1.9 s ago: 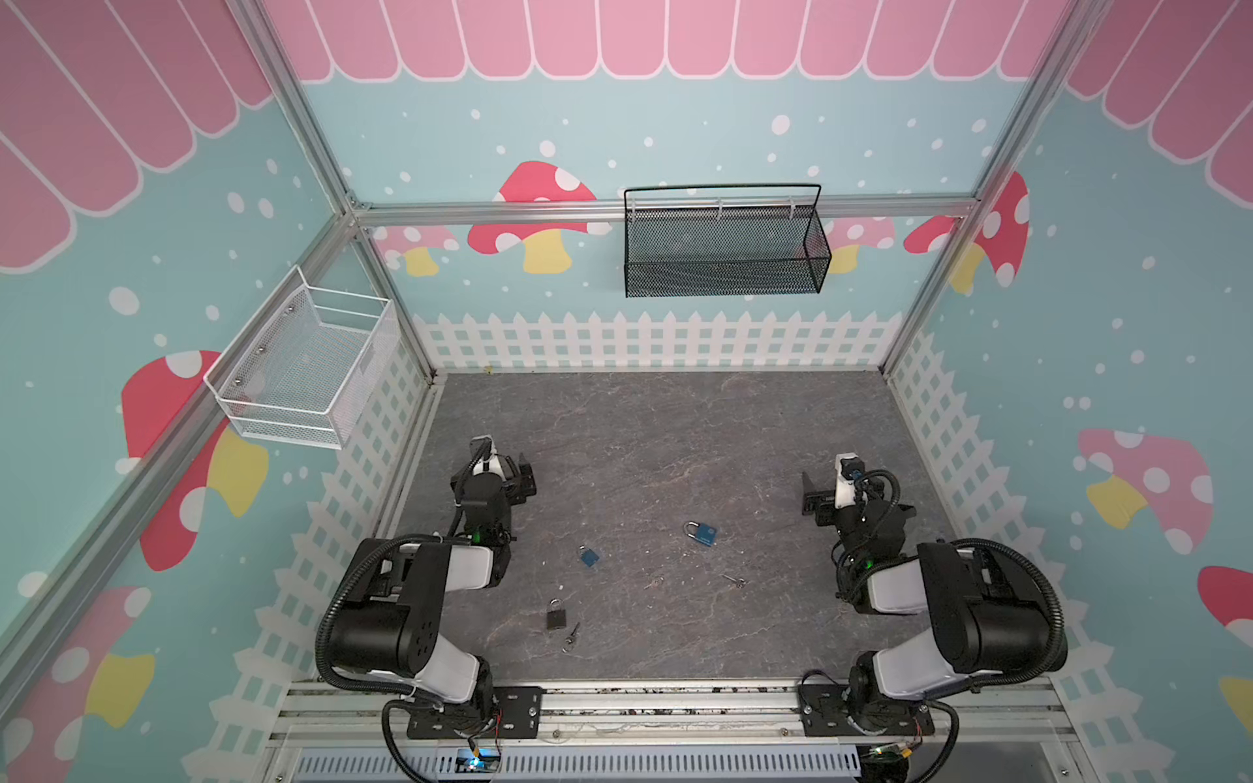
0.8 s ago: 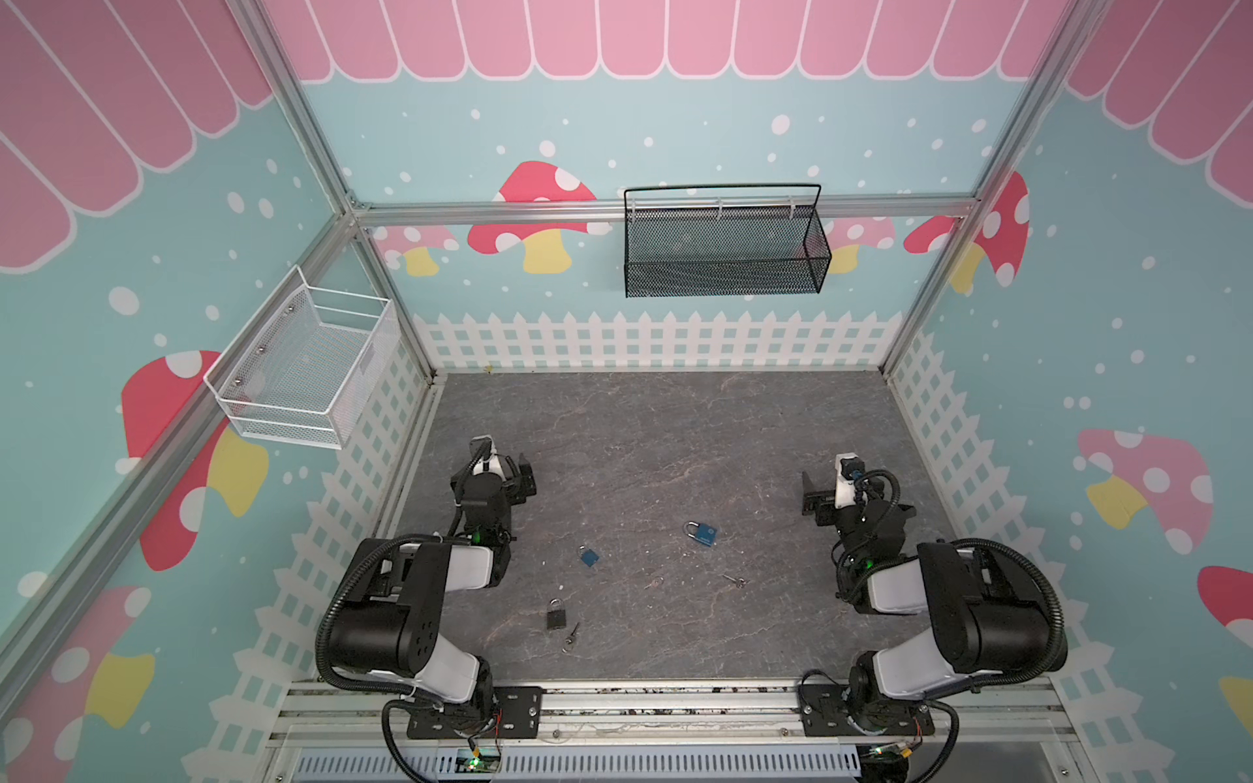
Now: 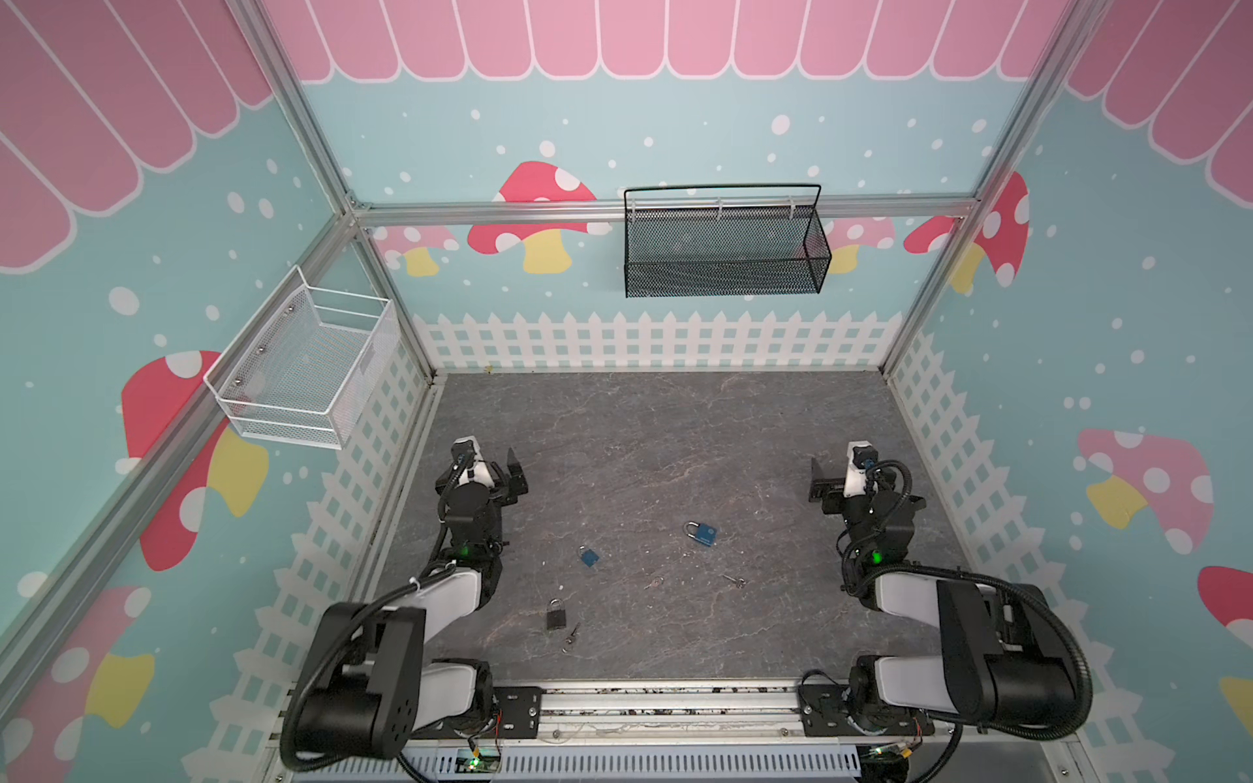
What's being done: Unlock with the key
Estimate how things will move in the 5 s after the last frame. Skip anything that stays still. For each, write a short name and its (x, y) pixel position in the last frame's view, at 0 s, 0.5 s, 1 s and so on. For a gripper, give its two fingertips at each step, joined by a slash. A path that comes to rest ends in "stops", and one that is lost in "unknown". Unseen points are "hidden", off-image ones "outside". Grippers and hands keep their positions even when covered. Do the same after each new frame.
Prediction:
robot's left gripper: (460, 462)/(510, 452) (450, 459)/(492, 436) (475, 489)/(510, 461) (499, 542)/(536, 512) (487, 561)/(526, 526) (470, 572)/(507, 531) (467, 575)/(503, 533) (484, 573)/(521, 534) (494, 567)/(532, 531) (481, 577)/(518, 538) (470, 584)/(509, 543)
robot's right gripper: (818, 458)/(867, 459) (835, 447)/(873, 467) (766, 476)/(802, 491) (655, 545)/(693, 541) (590, 596)/(630, 574) (560, 627)/(599, 592) (556, 642)/(591, 604) (594, 632)/(630, 597) (589, 642)/(613, 607) (576, 644)/(587, 618) (573, 644)/(579, 627)

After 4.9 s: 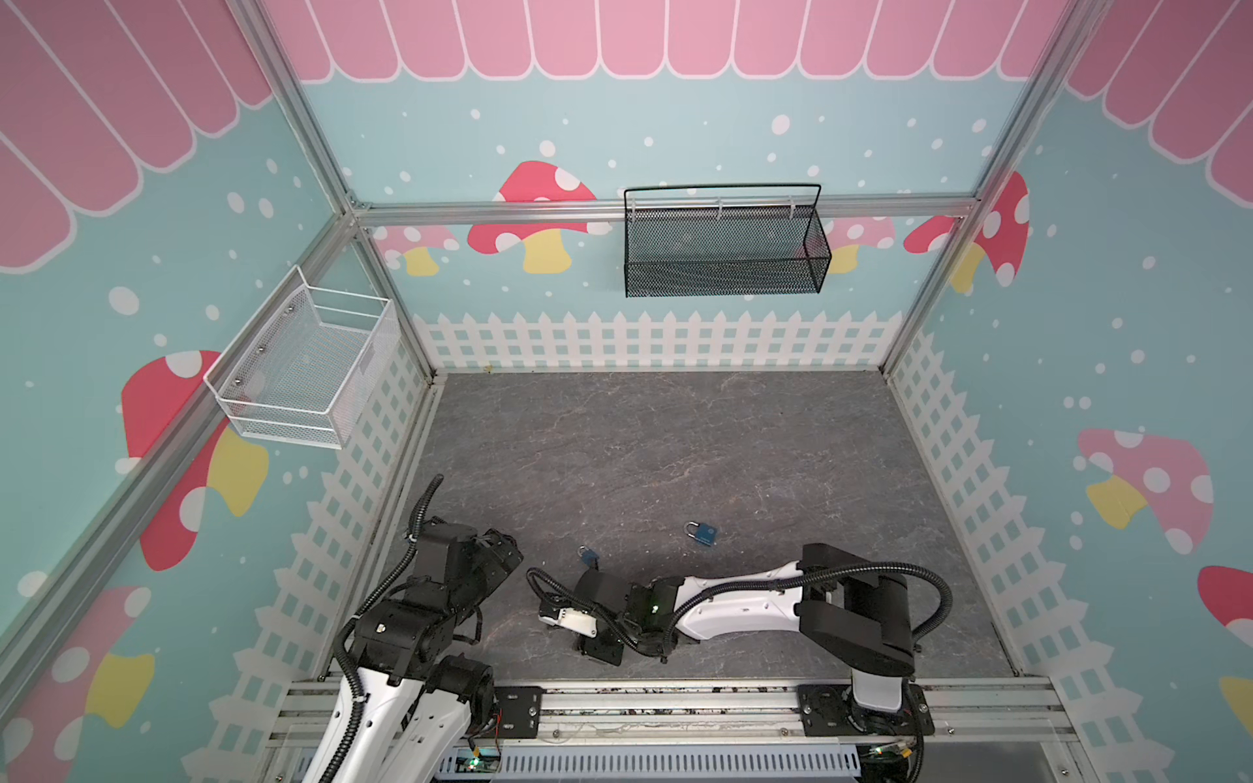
silver key on a ring: hidden hidden hidden (597, 568) (620, 514) (631, 466) (631, 442) (630, 432) (628, 428) stops
robot's left gripper: (472, 582)/(511, 542) (468, 585)/(507, 544) (468, 584)/(507, 543) (490, 560)/(525, 523) (559, 474)/(577, 455) (603, 430)/(609, 421) (621, 417)/(621, 413) (621, 417)/(621, 415) (617, 417)/(617, 417) stops
robot's right gripper: (571, 644)/(579, 623) (575, 637)/(578, 628) (577, 628)/(577, 628) (593, 591)/(593, 591) (628, 516)/(628, 516) (639, 476)/(640, 475) (633, 450)/(633, 450) (633, 439)/(633, 439) stops

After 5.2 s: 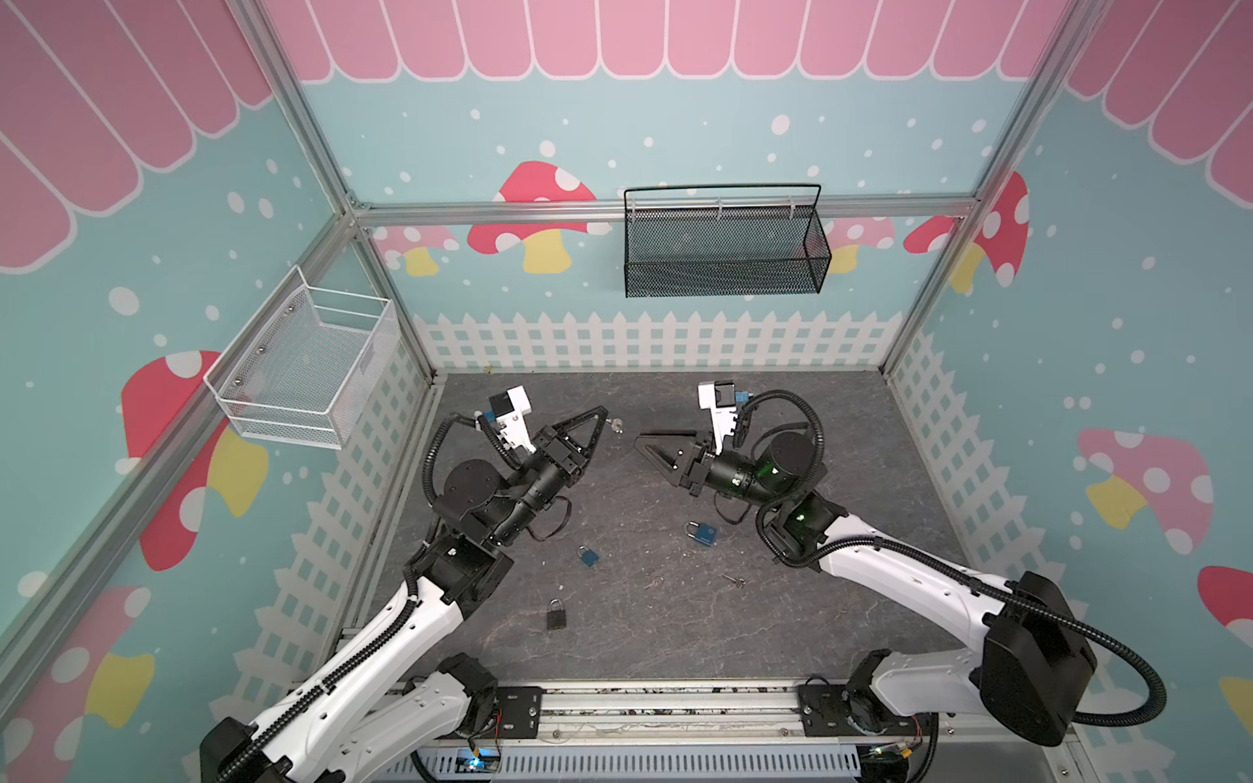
silver key on a ring: (615, 423) (619, 428) (627, 434) (629, 434) (632, 438) (636, 443) (637, 445) (632, 438) (631, 428) (623, 423) (619, 419)
robot's right gripper: (637, 442)/(641, 438) (632, 450)/(636, 439) (628, 449)/(632, 442) (629, 445)/(630, 442) (628, 440)/(628, 439) (635, 446)/(635, 446) (648, 452)/(648, 452) (637, 445)/(637, 445) (638, 434)/(638, 434) (633, 429)/(633, 429) (621, 422)/(622, 422)

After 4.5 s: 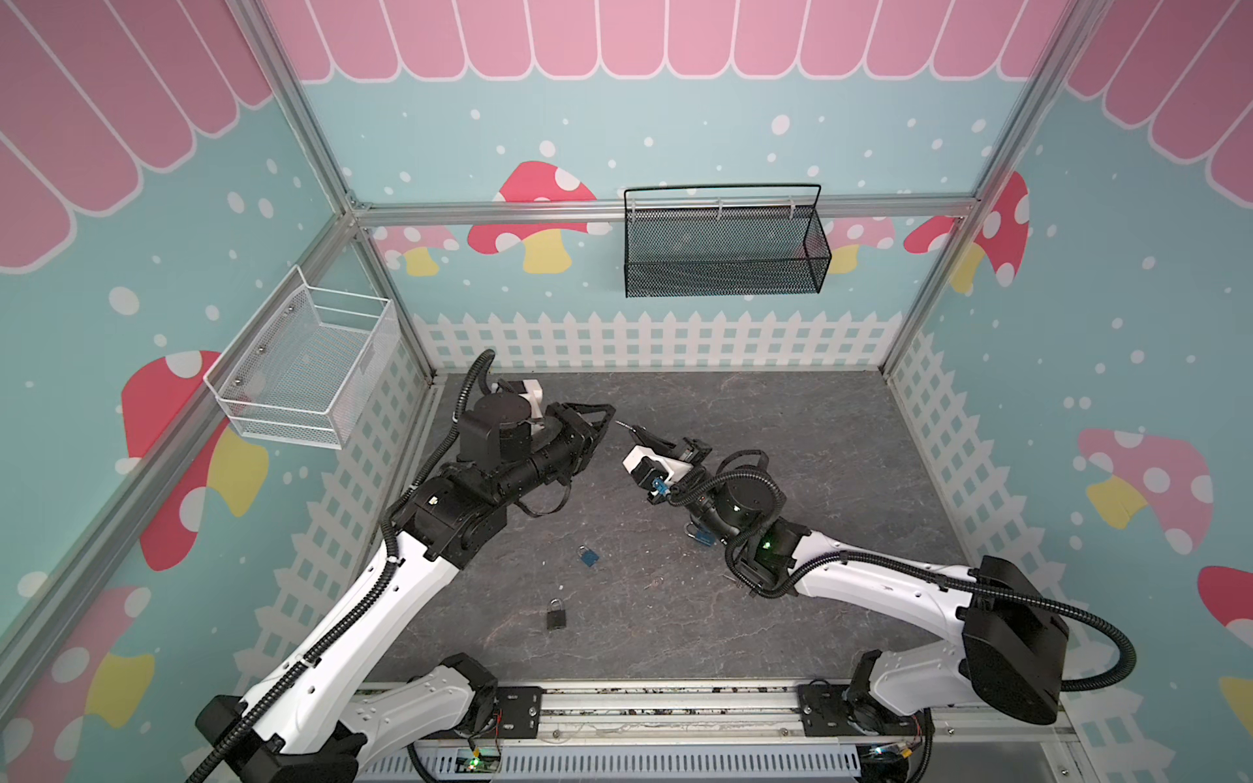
silver key on a ring: (623, 423) (619, 419) (616, 414) (614, 411) (621, 413) (634, 413) (638, 415) (636, 413) (638, 426) (645, 481) (652, 512)
robot's left gripper: (607, 423)/(613, 410) (615, 417)/(618, 409) (613, 415)/(613, 415) (597, 397)/(597, 397) (613, 402)/(613, 402) (628, 402)/(628, 402) (633, 407)/(633, 407) (633, 404)/(633, 404) (627, 408)/(633, 407) (575, 480)/(593, 468) (537, 592)/(564, 578)
robot's right gripper: (633, 429)/(633, 429) (621, 422)/(622, 422) (620, 424)/(620, 424) (611, 436)/(631, 411) (637, 435)/(646, 417) (643, 430)/(645, 425) (638, 425)/(638, 423) (638, 424)/(638, 424) (640, 428)/(640, 428) (658, 482)/(659, 482) (661, 528)/(661, 528)

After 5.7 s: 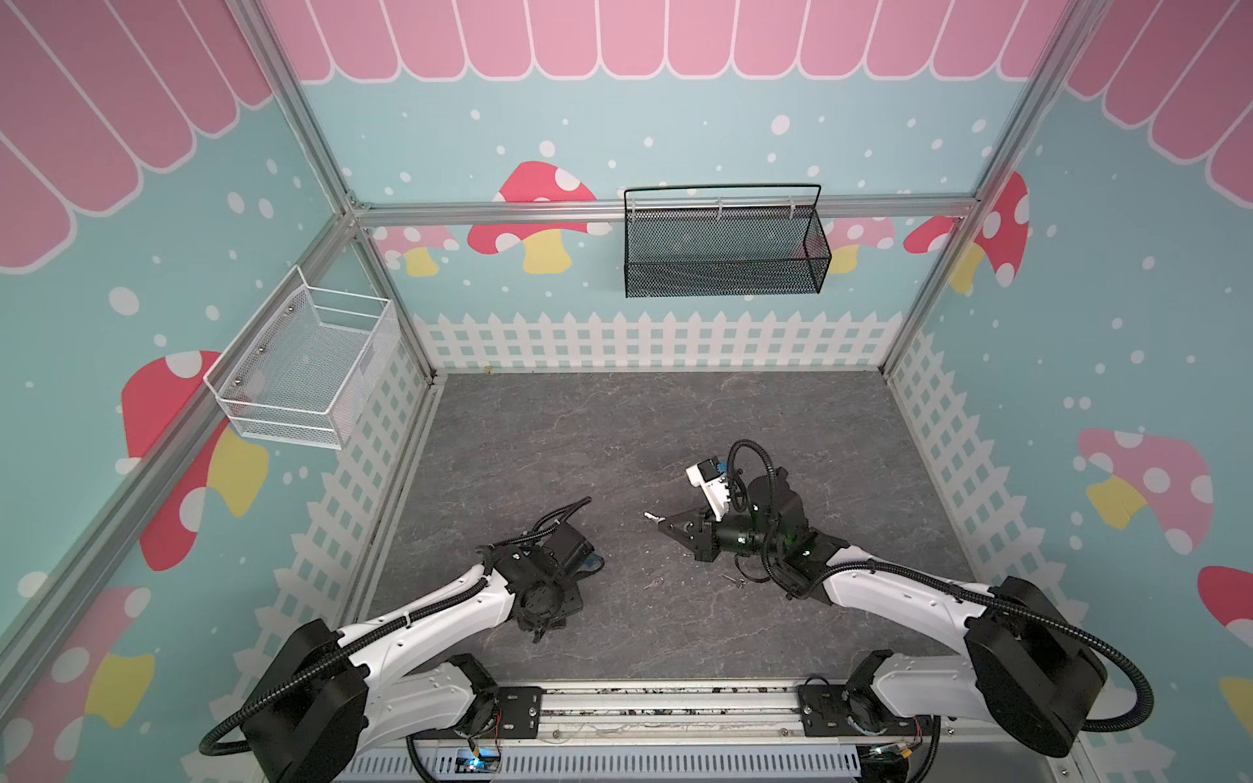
silver key on a ring: (654, 519) (654, 517) (658, 516) (664, 515) (652, 508) (640, 502) (629, 495) (627, 495) (626, 493) (625, 488) (621, 477)
black padlock: (556, 617) hidden hidden hidden hidden hidden (617, 482) (617, 482) (616, 480) (615, 476) (612, 467)
robot's left gripper: (547, 611)/(571, 601) (549, 622)/(571, 615) (555, 620)/(569, 615) (571, 580)/(583, 574) (599, 496)/(607, 487) (608, 482)/(615, 472) (609, 480)/(616, 471) (611, 479)/(618, 470) (611, 479)/(618, 469) (610, 476)/(617, 467) (604, 459)/(611, 450)
robot's right gripper: (660, 524)/(660, 524) (660, 524)/(660, 523) (661, 525)/(661, 525) (668, 523)/(669, 523) (658, 520)/(659, 520) (640, 509)/(640, 509) (633, 500)/(633, 500) (629, 502)/(629, 502) (630, 499)/(630, 499) (631, 493)/(631, 493) (618, 478)/(618, 478)

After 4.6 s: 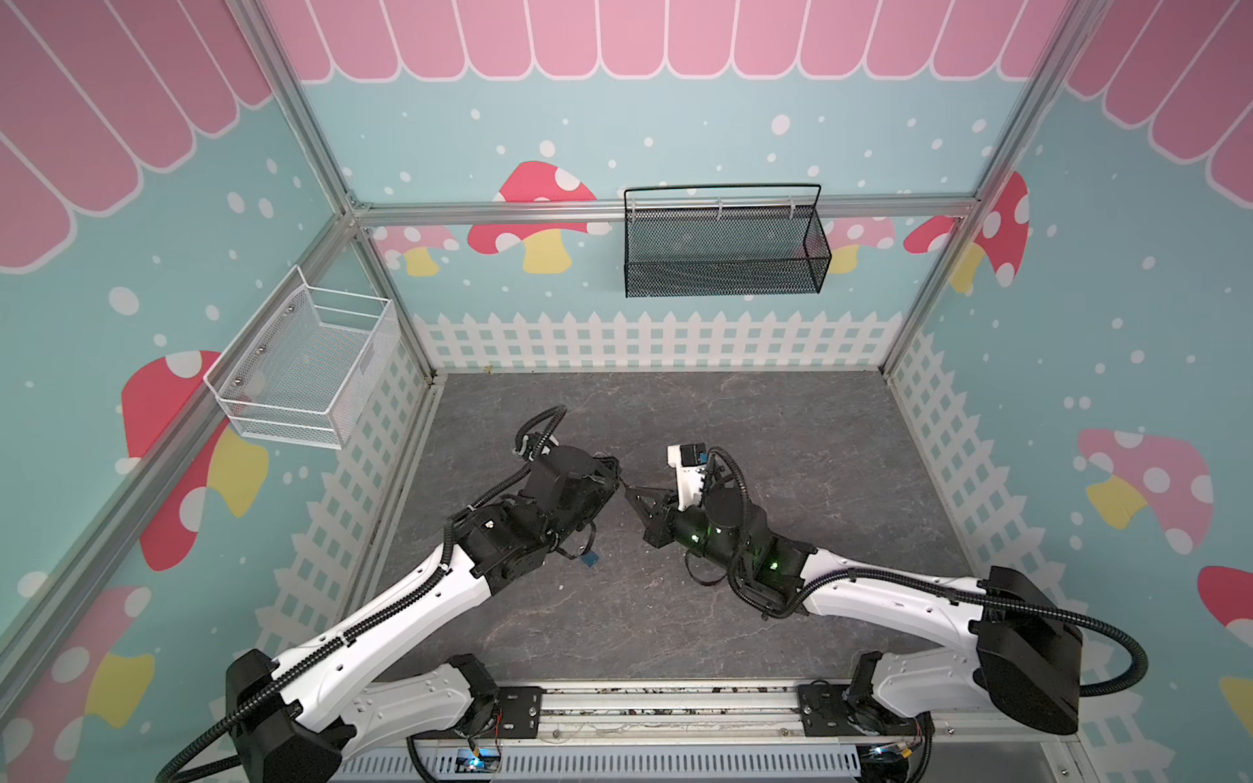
silver key on a ring: (624, 487) (620, 474) (618, 474) (617, 476) (616, 476) (614, 478) (599, 491) (591, 500) (583, 508) (585, 501) (585, 494)
black padlock: (615, 476) (611, 464) (610, 465) (609, 468) (608, 468) (605, 469) (589, 484) (581, 493) (573, 501) (575, 493) (576, 488)
robot's left gripper: (608, 473)/(616, 464) (603, 458)/(611, 448) (605, 462)/(613, 453) (606, 468)/(614, 459) (606, 466)/(613, 457) (604, 468)/(611, 458) (586, 488)/(590, 477) (578, 506)/(581, 494) (572, 508)/(575, 496) (572, 500)/(575, 488) (576, 497)/(579, 485)
robot's right gripper: (628, 490)/(628, 490) (618, 476)/(618, 476) (621, 479)/(621, 479) (620, 483)/(620, 483) (618, 480)/(619, 480) (619, 479)/(619, 479) (606, 495)/(606, 495) (596, 511)/(597, 511) (588, 512)/(588, 512) (589, 502)/(589, 502) (589, 498)/(590, 498)

